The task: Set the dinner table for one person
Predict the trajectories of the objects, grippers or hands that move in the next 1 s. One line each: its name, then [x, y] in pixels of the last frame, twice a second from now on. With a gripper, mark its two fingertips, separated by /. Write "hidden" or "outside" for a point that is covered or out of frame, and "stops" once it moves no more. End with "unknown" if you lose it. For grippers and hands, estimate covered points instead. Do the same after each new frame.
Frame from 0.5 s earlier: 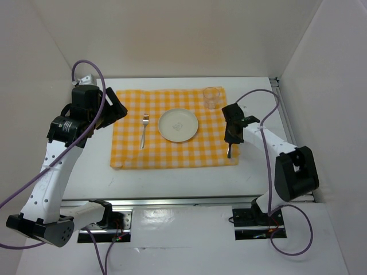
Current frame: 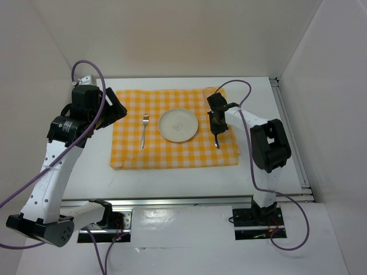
robot's right gripper: [215, 133]/[217, 133] [213, 135]/[214, 135] [206, 120]/[224, 121]

